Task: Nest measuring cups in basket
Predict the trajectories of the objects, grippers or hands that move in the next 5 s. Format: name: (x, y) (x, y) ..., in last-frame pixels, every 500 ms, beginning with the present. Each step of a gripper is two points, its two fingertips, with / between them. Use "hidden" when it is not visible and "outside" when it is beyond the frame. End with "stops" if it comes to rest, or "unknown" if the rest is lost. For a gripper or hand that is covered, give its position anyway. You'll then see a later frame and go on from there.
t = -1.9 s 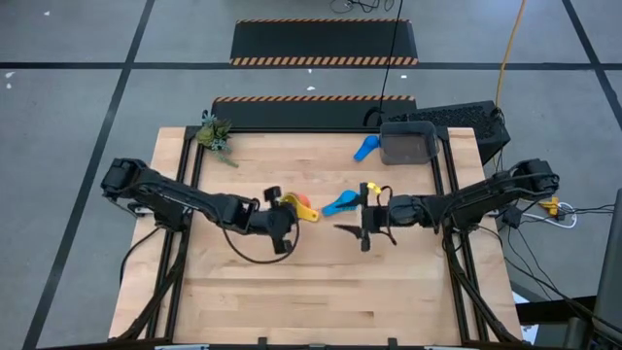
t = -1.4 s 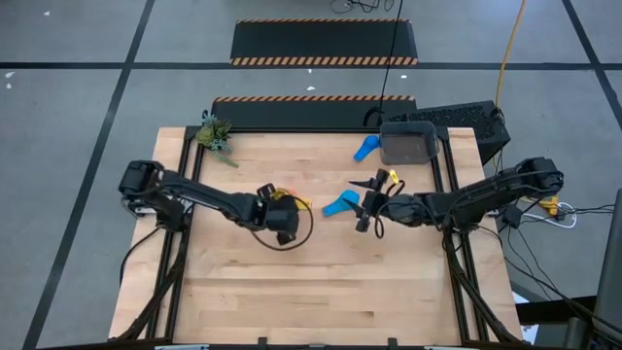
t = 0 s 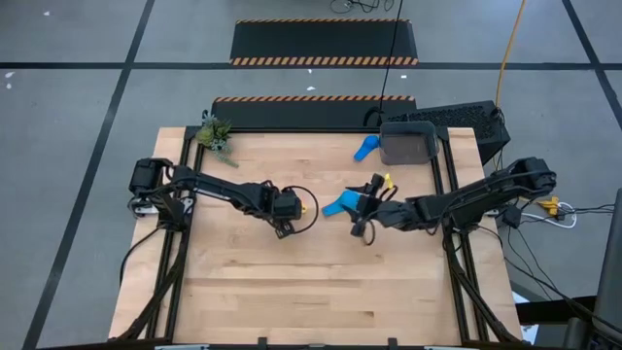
teal measuring cup: (343, 202) (343, 202) (343, 202) (343, 202) (344, 202) (346, 201) (349, 199) (355, 201) (357, 196) (356, 188) (350, 179)
robot's left gripper: (280, 204)/(285, 214) (280, 197)/(285, 208) (282, 196)/(286, 208) (279, 192)/(284, 204) (280, 191)/(284, 204) (280, 192)/(284, 204) (280, 193)/(284, 205) (280, 192)/(284, 204) (283, 192)/(287, 205) (300, 196)/(303, 210) (320, 210)/(324, 228)
robot's right gripper: (340, 203)/(346, 188) (322, 216)/(325, 200) (321, 217)/(326, 200) (322, 224)/(325, 207) (321, 214)/(326, 199) (326, 208)/(329, 201) (328, 206)/(328, 205) (329, 202)/(329, 202) (329, 192)/(329, 192) (332, 187)/(333, 187) (350, 171)/(350, 171)

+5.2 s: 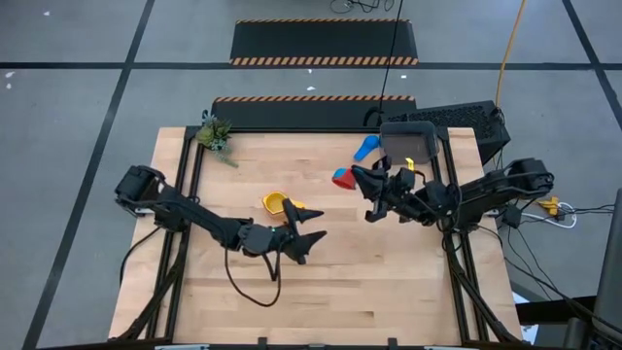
teal measuring cup: (347, 176) (346, 173) (345, 170) (346, 166) (347, 159) (346, 154) (343, 162) (323, 180) (291, 202) (283, 203) (282, 204)
red measuring cup: (347, 179) (346, 176) (345, 174) (346, 170) (347, 163) (346, 157) (343, 166) (323, 183) (292, 202) (283, 202) (282, 202)
robot's left gripper: (323, 213)/(326, 232) (337, 205)/(340, 218) (343, 182)/(347, 196) (345, 174)/(346, 181) (349, 166)/(352, 174) (351, 163)/(351, 163) (347, 168)/(348, 169) (319, 189)/(319, 190) (281, 215)/(280, 217) (268, 213)/(267, 214) (269, 210)/(268, 211)
robot's right gripper: (352, 170)/(352, 170) (353, 169)/(353, 169) (355, 166)/(355, 166) (356, 158)/(356, 157) (356, 153)/(357, 153) (358, 150)/(358, 150) (357, 156)/(359, 151) (365, 172)/(371, 157) (358, 208)/(362, 189) (360, 219)/(364, 199) (362, 218)/(366, 198)

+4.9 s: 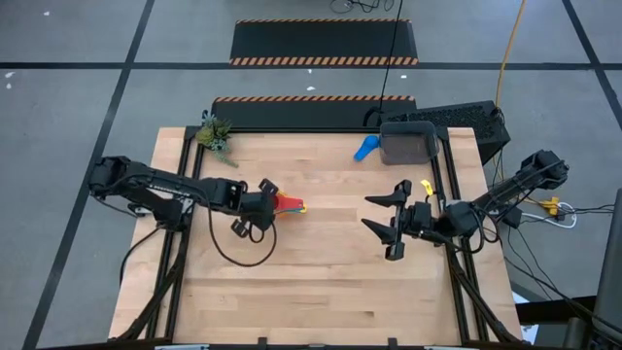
robot's left gripper: (269, 210)/(268, 211) (272, 206)/(270, 208) (274, 207)/(272, 209) (274, 207)/(272, 211) (275, 196)/(270, 209) (273, 186)/(273, 197) (278, 179)/(280, 187) (273, 214)/(273, 221) (280, 240)/(278, 247) (282, 232)/(282, 239) (282, 225)/(282, 231)
robot's right gripper: (362, 218)/(365, 198) (362, 218)/(366, 198) (362, 218)/(366, 198) (362, 218)/(366, 198) (361, 219)/(365, 199) (358, 208)/(366, 190) (333, 193)/(343, 179) (310, 187)/(317, 175) (302, 192)/(306, 179) (302, 190)/(306, 178) (300, 198)/(303, 186)

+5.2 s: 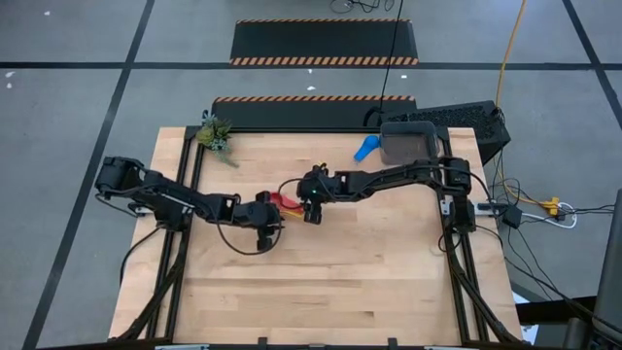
robot's left gripper: (284, 220)/(284, 227) (286, 218)/(286, 225) (287, 218)/(287, 225) (288, 222)/(288, 229) (287, 238)/(286, 245) (286, 240)/(285, 248) (287, 240)/(285, 248) (288, 239)/(288, 247) (289, 239)/(288, 247) (297, 233)/(296, 241) (296, 205)/(297, 216)
robot's right gripper: (300, 202)/(303, 189) (299, 206)/(302, 193) (298, 209)/(301, 196) (313, 189)/(317, 176) (341, 173)/(344, 159) (354, 164)/(356, 150) (357, 158)/(361, 145) (356, 156)/(360, 148) (355, 155)/(355, 154) (343, 153)/(343, 153) (333, 175)/(333, 175)

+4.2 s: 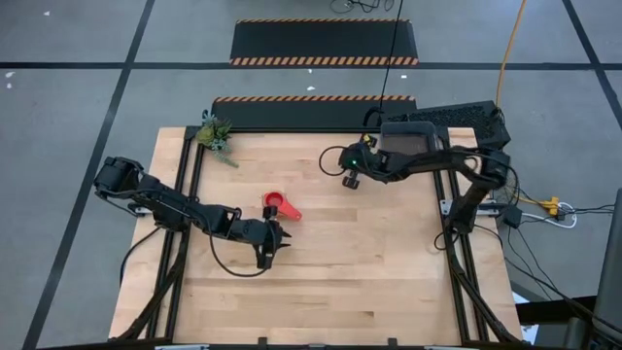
small blue measuring cup: hidden hidden hidden (313, 192) (298, 196) (287, 197) (285, 193) (285, 192) (283, 192) (281, 193) (280, 199)
robot's left gripper: (291, 238)/(290, 245) (297, 223)/(297, 232) (296, 197)/(299, 214) (290, 191)/(296, 208) (284, 184)/(295, 212) (284, 186)/(294, 209) (285, 182)/(293, 199) (289, 179)/(294, 192) (289, 181)/(294, 193) (288, 182)/(292, 193) (294, 205)/(294, 216)
robot's right gripper: (349, 155)/(349, 155) (340, 159)/(340, 159) (328, 187)/(328, 187) (329, 197)/(329, 197) (318, 194)/(318, 194) (301, 196)/(301, 196) (300, 194)/(300, 194) (300, 193)/(300, 193) (299, 193)/(299, 193) (299, 193)/(300, 192) (320, 192)/(322, 184)

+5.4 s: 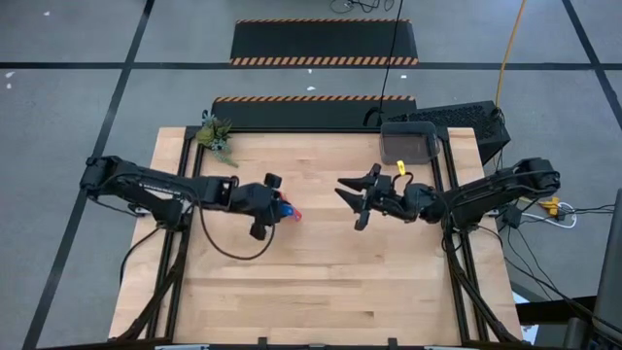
small blue measuring cup: (280, 207) (264, 208) (253, 246) (251, 250) (250, 252) (250, 253) (250, 252) (253, 244) (264, 224) (280, 198) (301, 189)
robot's left gripper: (290, 204)/(287, 214) (285, 207)/(285, 207) (289, 196)/(289, 197) (257, 240)/(257, 242) (246, 276)/(241, 292) (244, 275)/(242, 285) (240, 264)/(238, 274) (240, 262)/(240, 263) (254, 243)/(254, 243) (269, 222)/(269, 223) (288, 214)/(288, 215)
robot's right gripper: (335, 190)/(337, 182) (335, 190)/(338, 181) (333, 193)/(336, 184) (332, 196)/(335, 188) (332, 196)/(335, 188) (332, 196)/(335, 188) (332, 196)/(335, 188) (332, 196)/(335, 188) (332, 202)/(334, 194) (329, 215)/(329, 206) (313, 221)/(313, 211)

